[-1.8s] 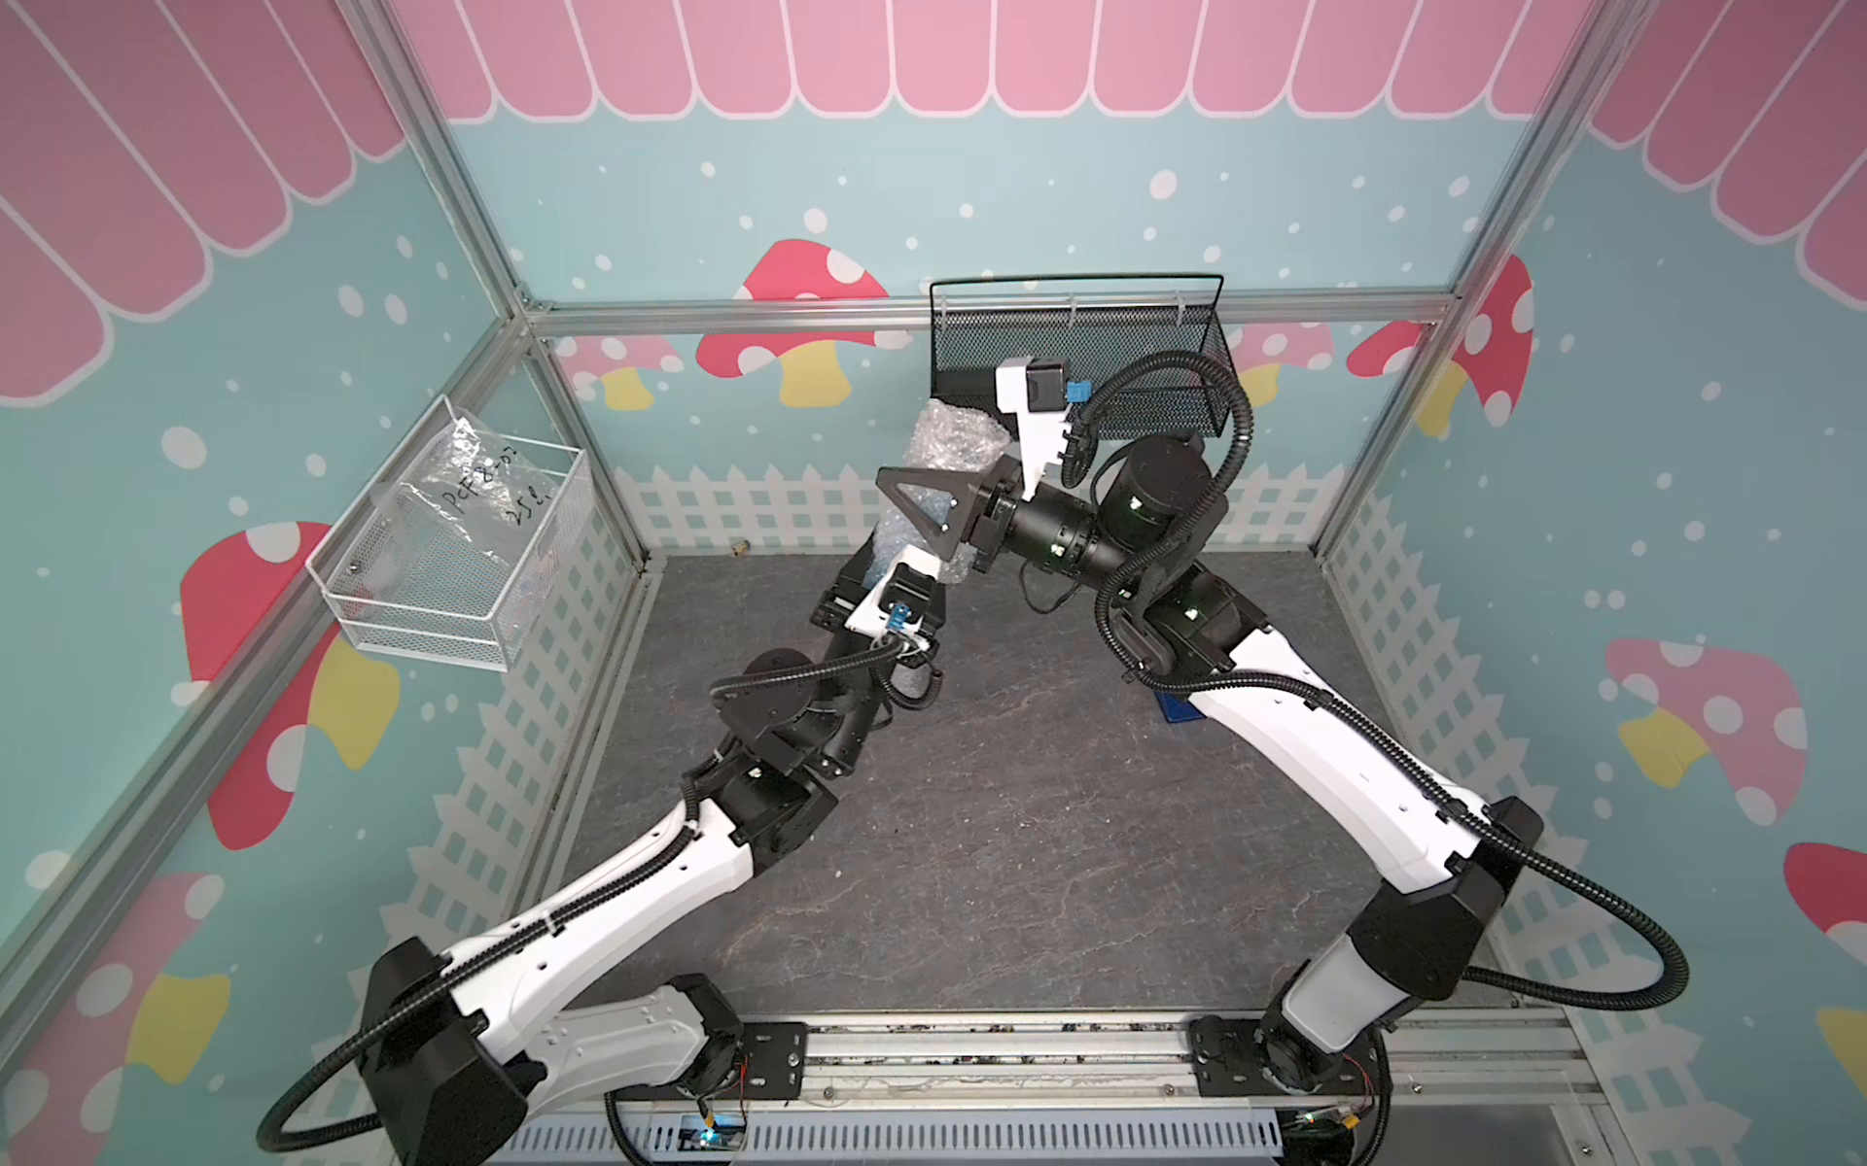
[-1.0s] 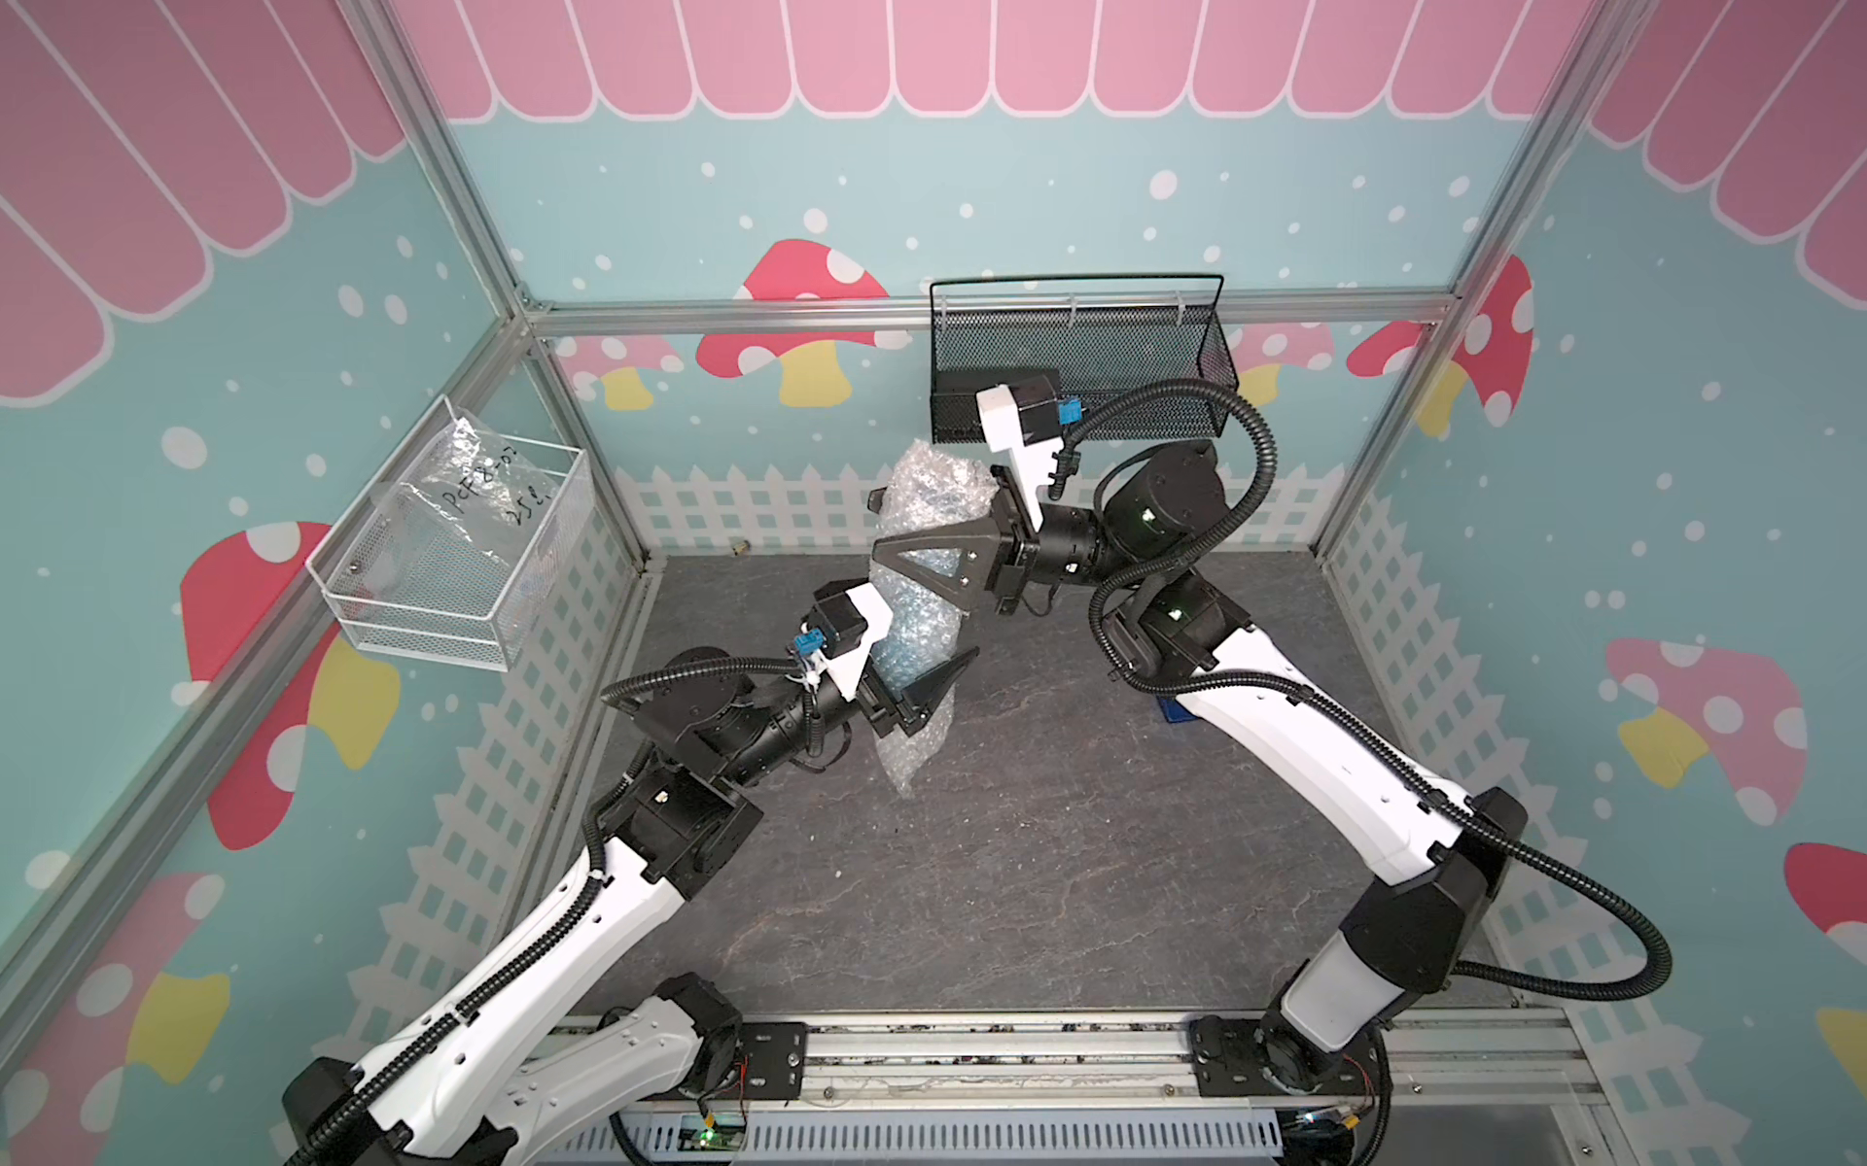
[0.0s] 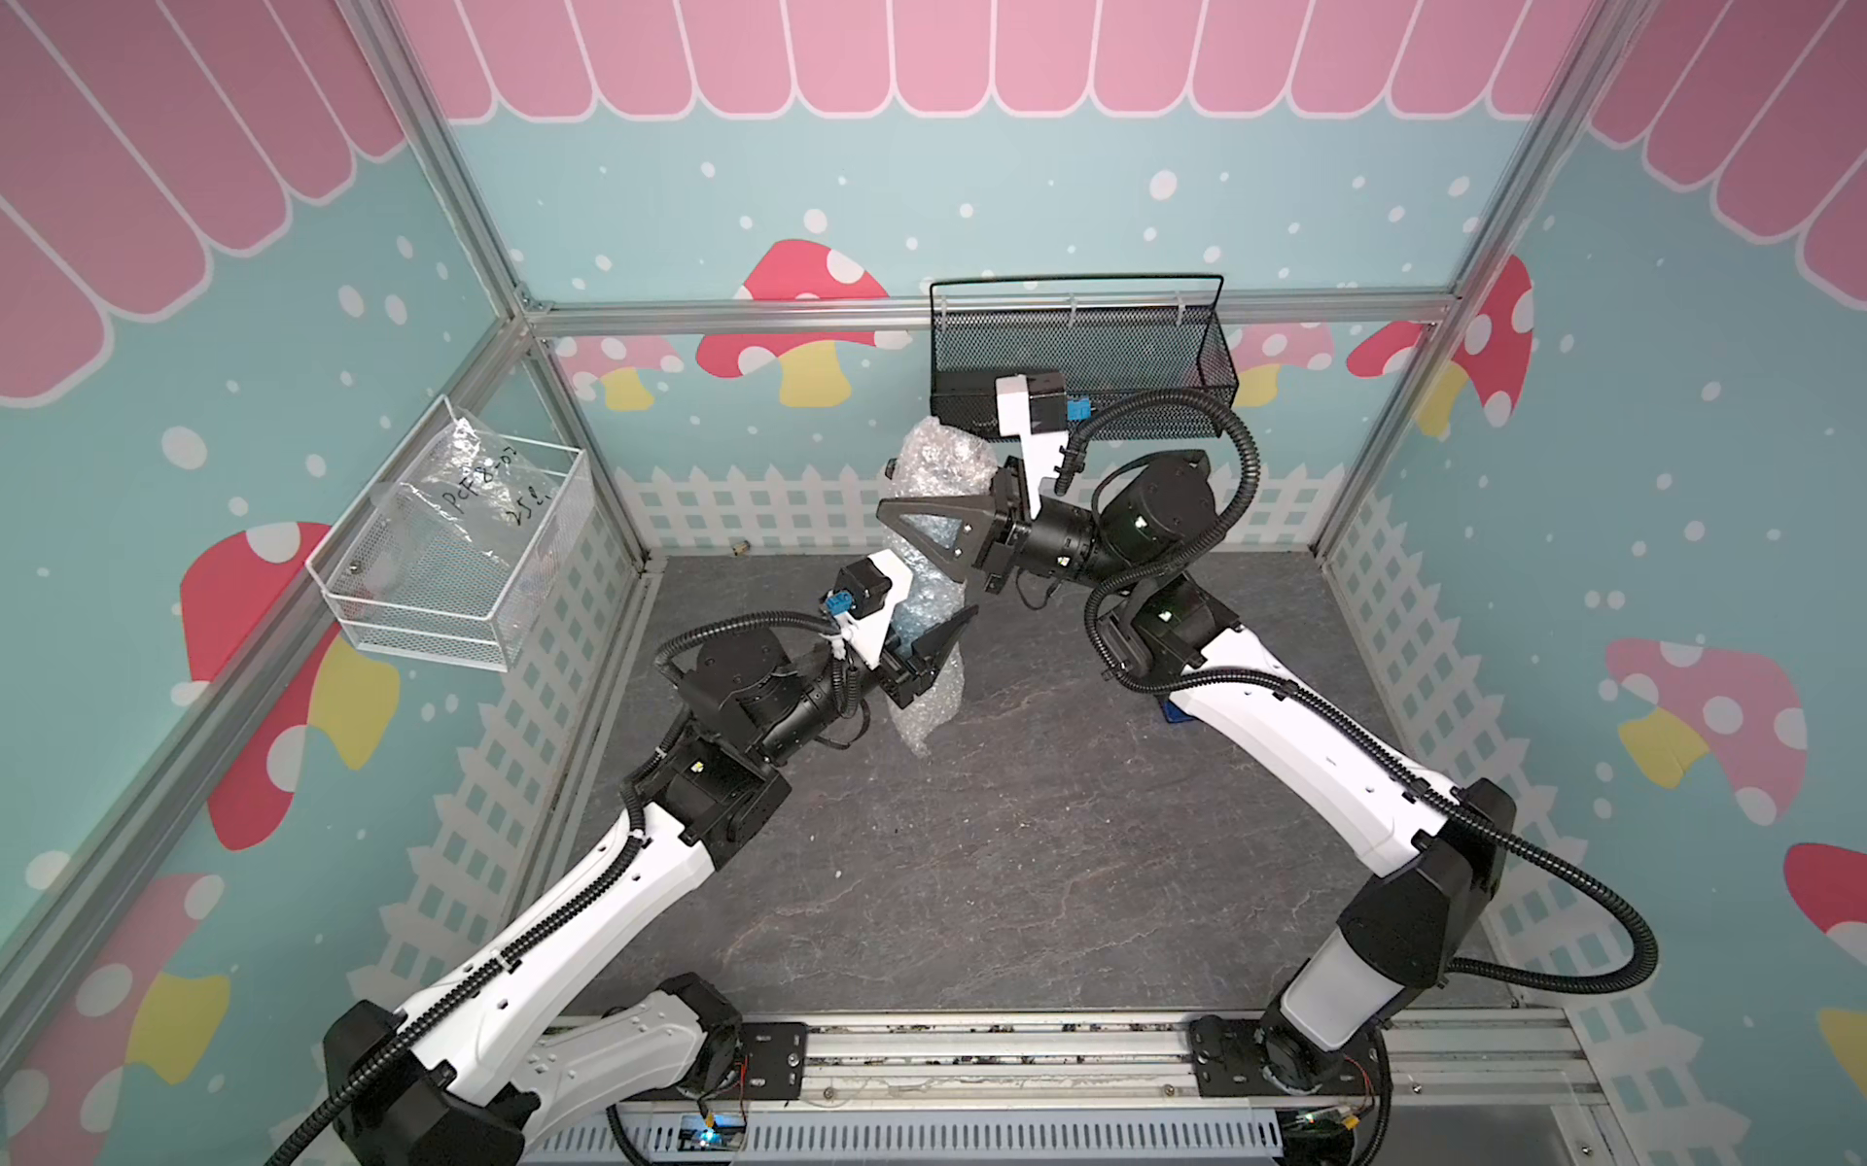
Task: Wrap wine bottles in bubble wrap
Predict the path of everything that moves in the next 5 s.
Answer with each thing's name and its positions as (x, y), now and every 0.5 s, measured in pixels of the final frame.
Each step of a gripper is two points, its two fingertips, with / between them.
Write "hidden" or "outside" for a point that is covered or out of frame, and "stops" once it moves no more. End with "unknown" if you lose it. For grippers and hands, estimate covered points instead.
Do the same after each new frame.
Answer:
bubble-wrapped bottle: (933, 571) (930, 586) (913, 604) (862, 625) (819, 636) (818, 639) stops
robot's left gripper: (935, 567)/(977, 609) (940, 574)/(977, 615) (915, 608)/(950, 639) (848, 613)/(889, 643) (805, 637)/(846, 662) stops
robot's right gripper: (880, 505)/(885, 471) (899, 516)/(901, 459) (1008, 488)/(1039, 398) (1199, 570)/(1259, 563) (1144, 638)/(1198, 634) (1166, 656)/(1195, 658) (1149, 616)/(1210, 623) (1181, 645)/(1206, 654) (1189, 659)/(1207, 672) (1183, 663)/(1199, 677) (1175, 659)/(1189, 673)

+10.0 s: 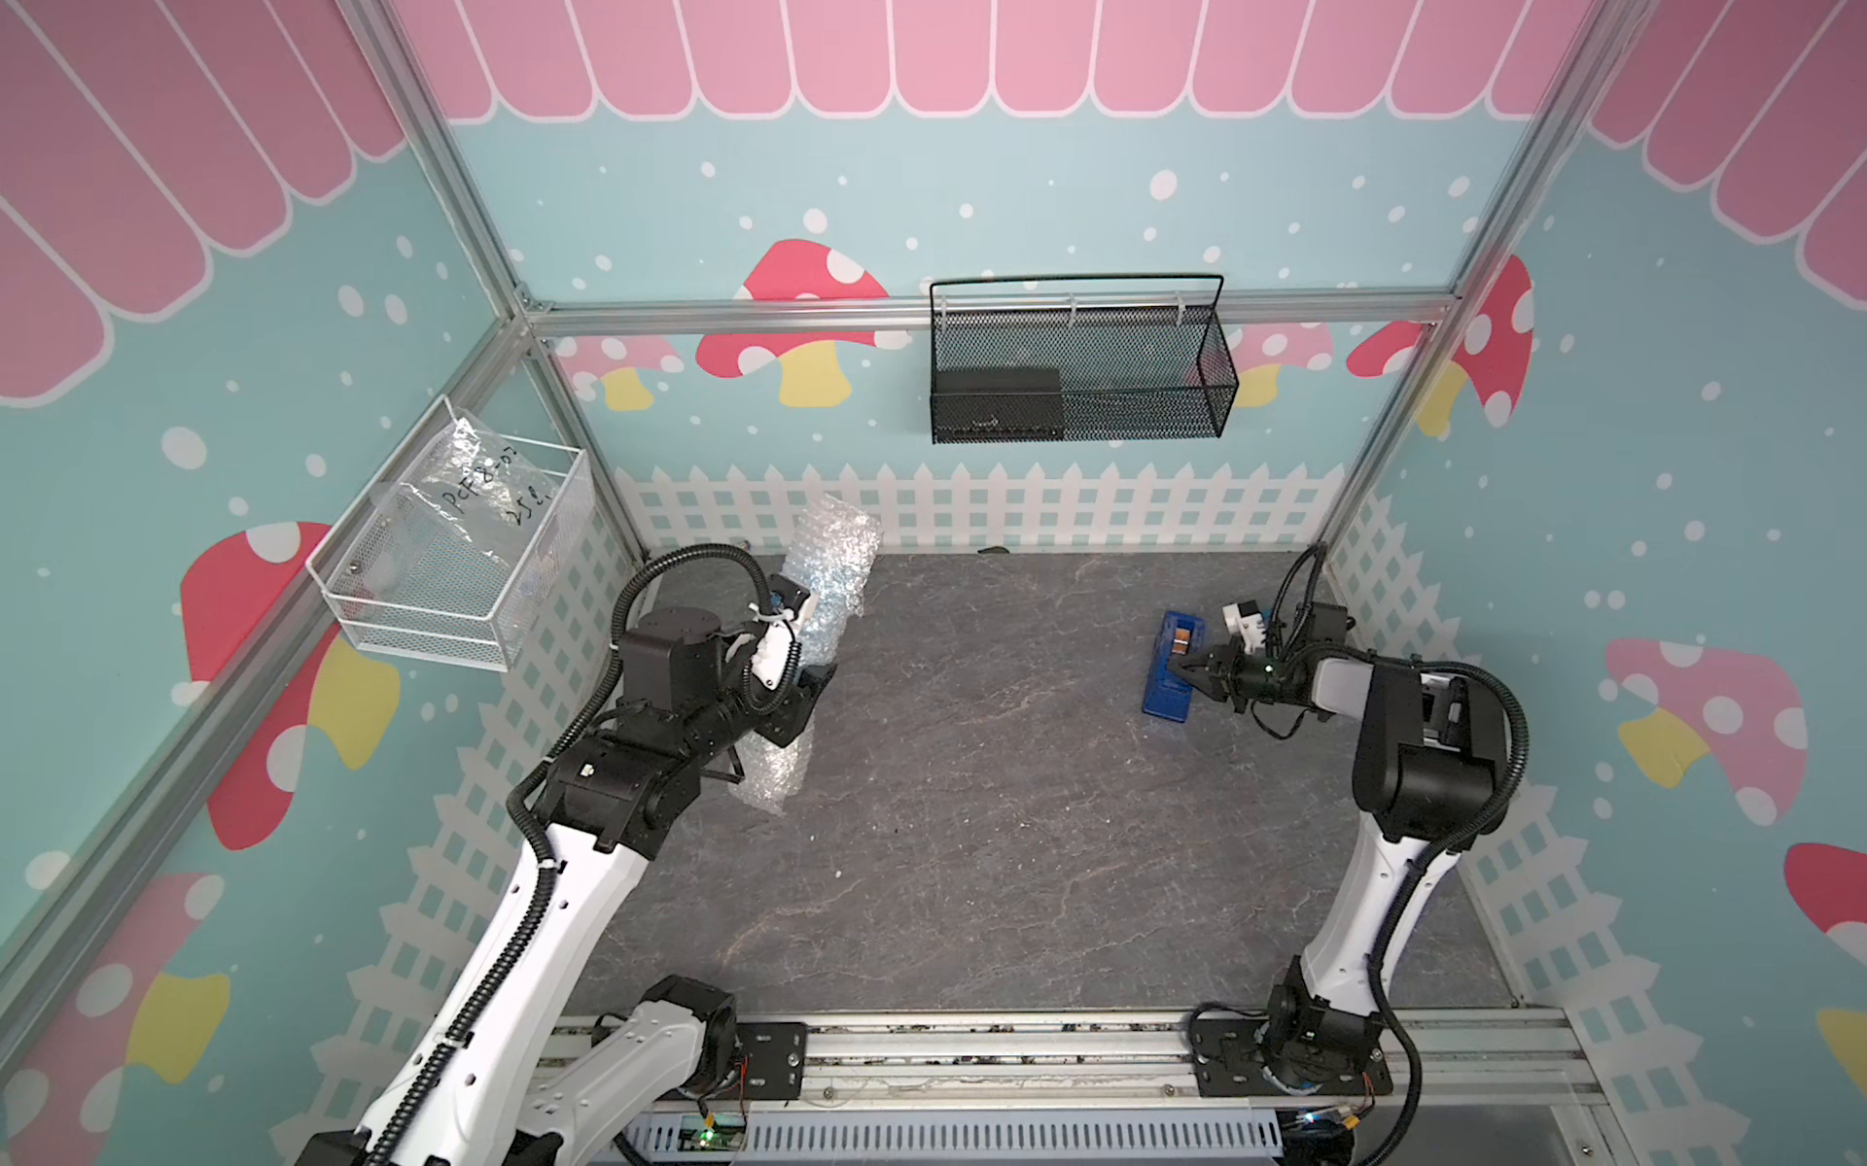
blue tape dispenser: (1173, 665) (1173, 660) (1173, 656) (1177, 635) (1172, 627) (1159, 629) (1155, 630) (1160, 641) stops
robot's right gripper: (1169, 665)/(1170, 667) (1177, 627)/(1178, 628) (1182, 616)/(1183, 617) (1192, 577)/(1193, 578) (1174, 593)/(1175, 593) (1162, 570)/(1163, 570) (1163, 609)/(1164, 609) (1170, 587)/(1171, 588) (1183, 561)/(1184, 561) (1186, 552)/(1187, 553) (1179, 640)/(1180, 641)

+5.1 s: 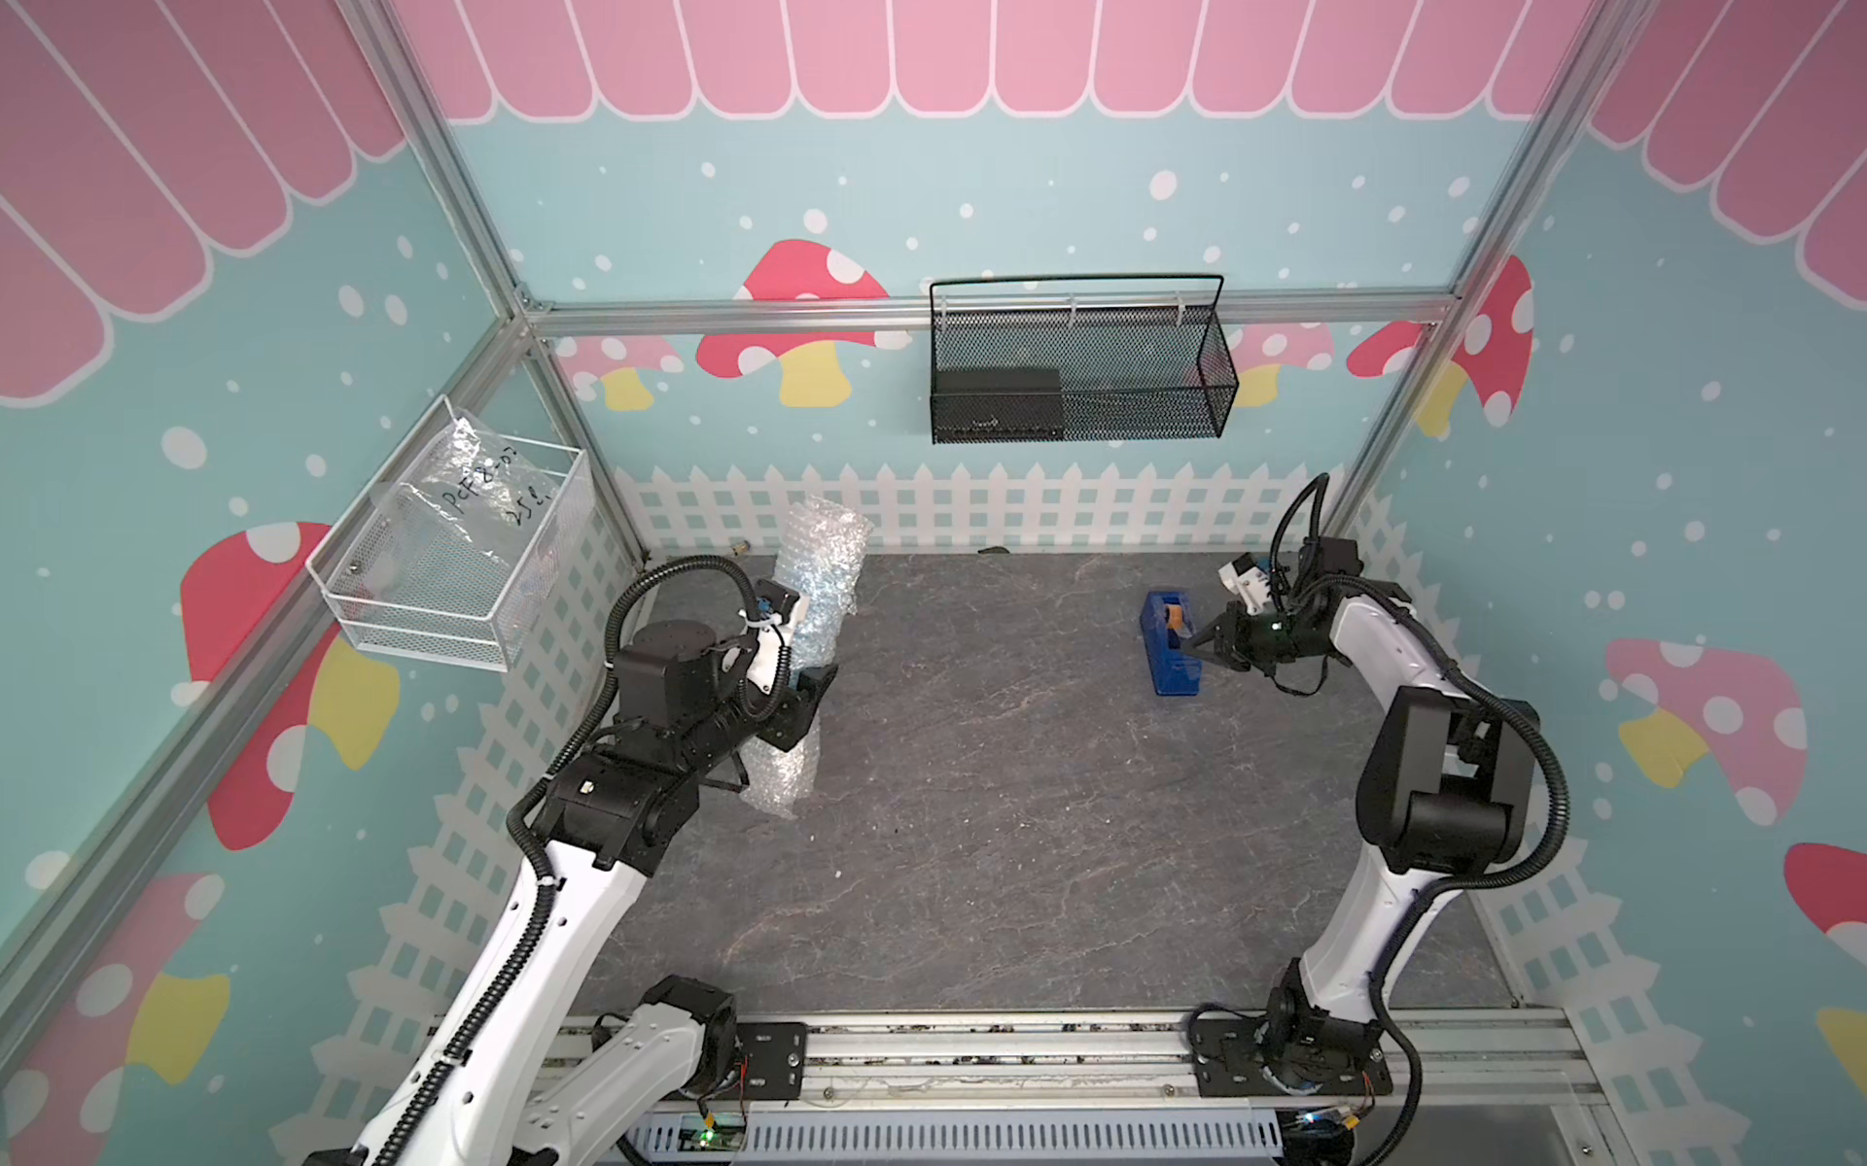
bubble-wrapped bottle: (802, 653) (796, 656) (796, 656) (799, 656) (798, 656) (834, 670) (847, 657) stops
robot's left gripper: (788, 644)/(831, 666) (783, 645)/(827, 668) (784, 646)/(827, 668) (788, 646)/(831, 669) (788, 644)/(831, 666) (818, 665)/(857, 695) (831, 643)/(867, 678) (837, 636)/(872, 671) (841, 636)/(877, 672) stops
robot's right gripper: (1183, 650)/(1184, 650) (1186, 686)/(1188, 686) (1186, 707)/(1188, 708) (1192, 715)/(1193, 716) (1213, 741)/(1214, 741) (1149, 654)/(1150, 654) (1023, 625)/(1023, 623) (947, 661)/(946, 659) (898, 682)/(898, 680) stops

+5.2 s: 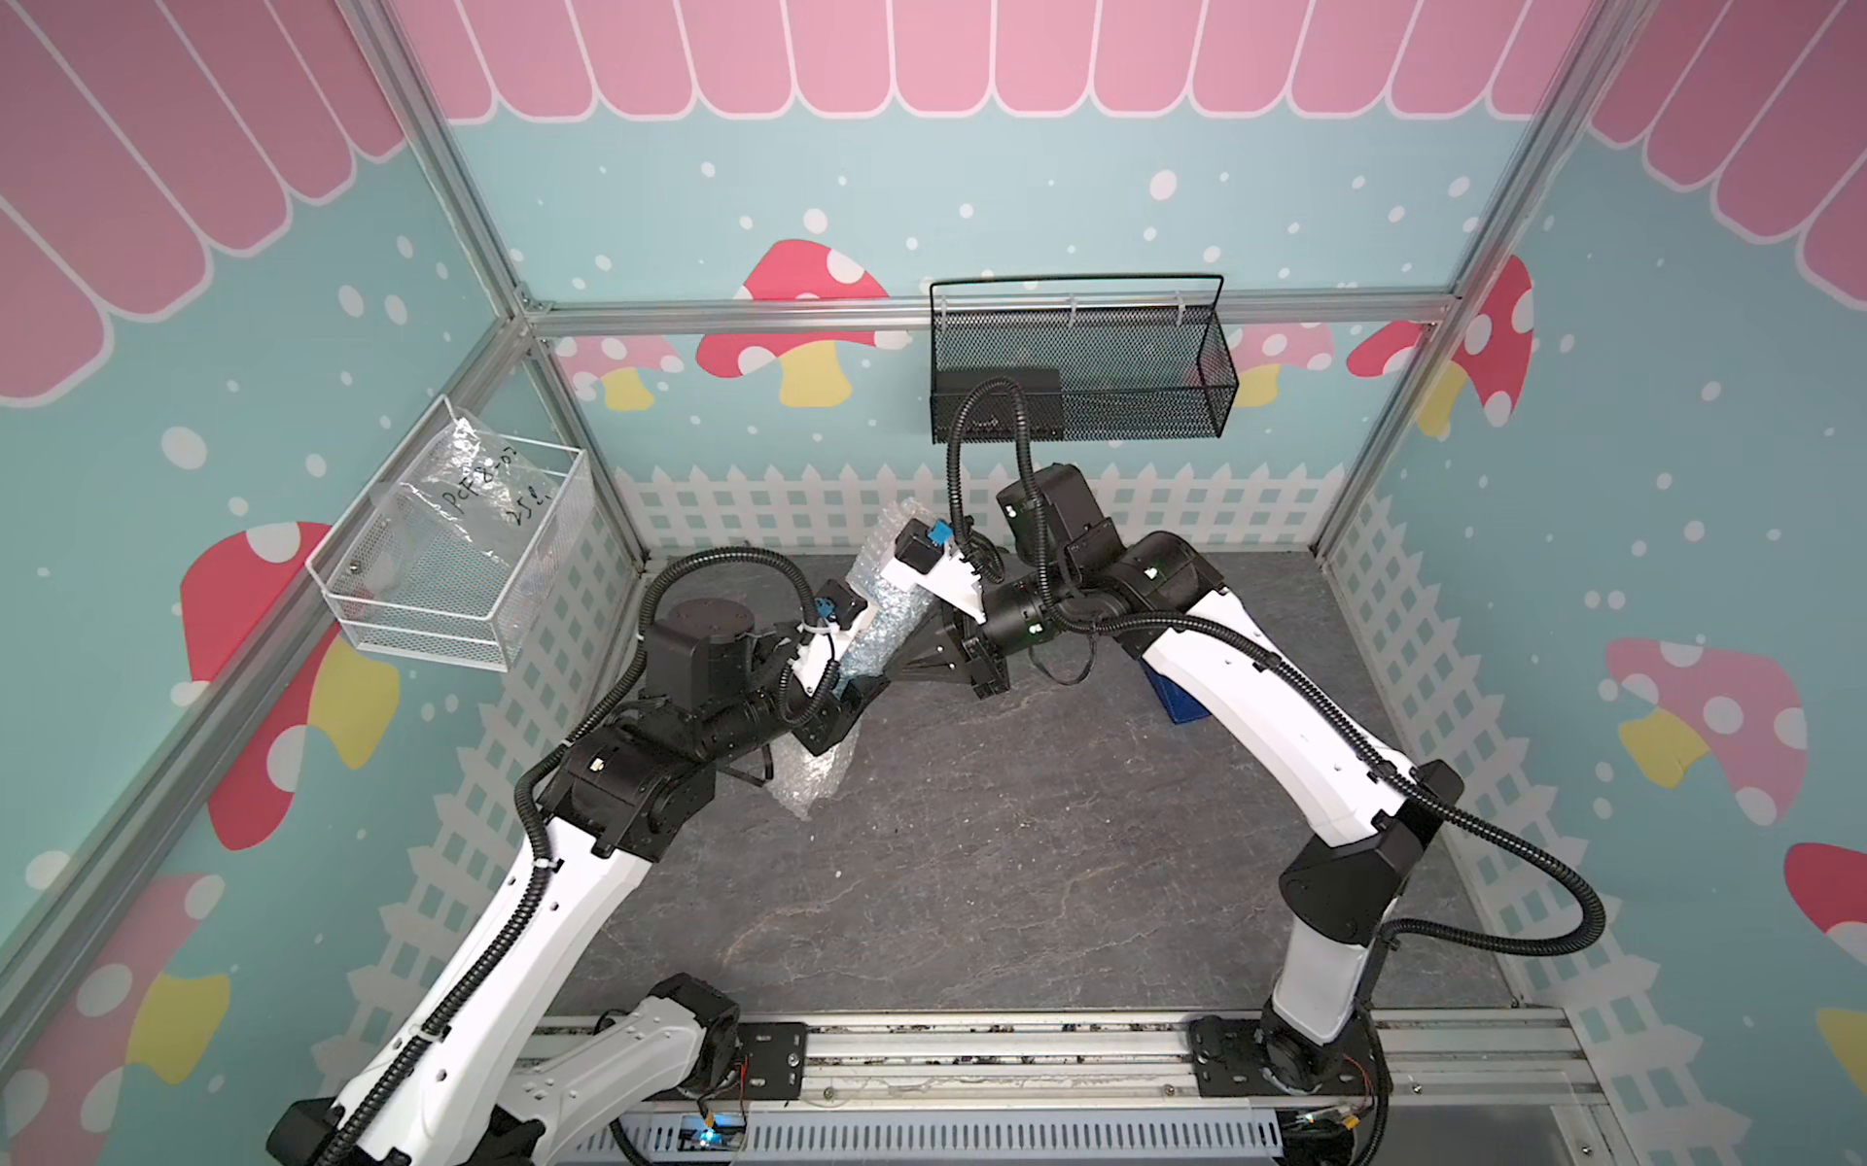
robot's right gripper: (888, 673)/(888, 671) (877, 674)/(880, 659) (873, 661)/(884, 643) (860, 668)/(871, 649) (859, 669)/(872, 645) (852, 666)/(865, 647) (855, 660)/(858, 655) (847, 669)/(851, 660) (851, 661)/(852, 659) (871, 680)/(886, 640) (901, 689)/(922, 627)

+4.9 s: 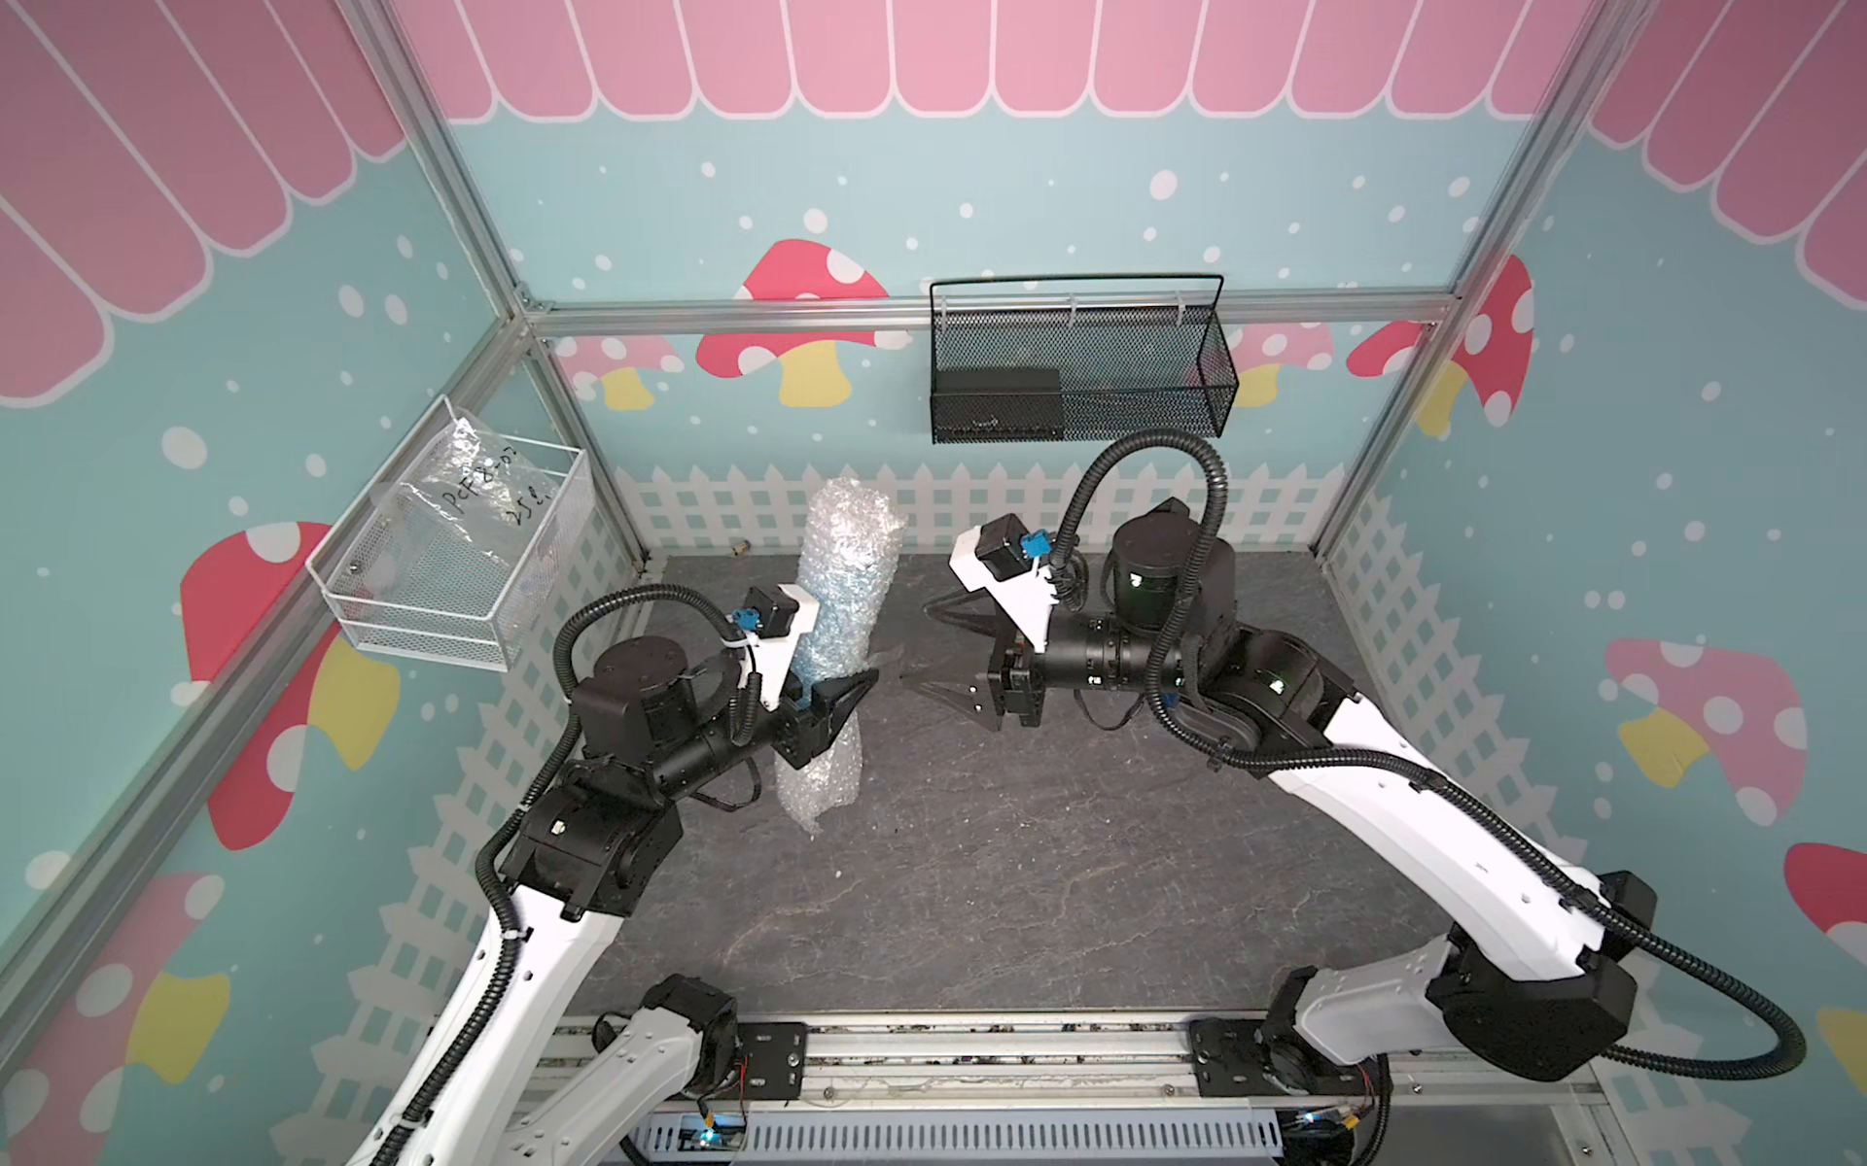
bubble-wrapped bottle: (834, 647) (840, 653) (840, 656) (843, 658) (851, 662) (863, 667) (872, 676) (859, 654) (819, 615) stops
robot's left gripper: (835, 640)/(873, 672) (845, 644)/(880, 680) (847, 645)/(881, 682) (848, 646)/(881, 684) (854, 648)/(886, 687) (886, 664)/(906, 707) (901, 674)/(915, 720) (880, 652)/(904, 696) (823, 607)/(864, 643) stops
robot's right gripper: (903, 677)/(924, 615) (897, 689)/(916, 622) (898, 678)/(904, 643) (899, 669)/(899, 666) (902, 667)/(902, 664) (900, 668)/(900, 665) (902, 667)/(903, 651) (923, 635)/(934, 607) (932, 657)/(939, 624) (868, 655)/(877, 609) (838, 657)/(846, 600)

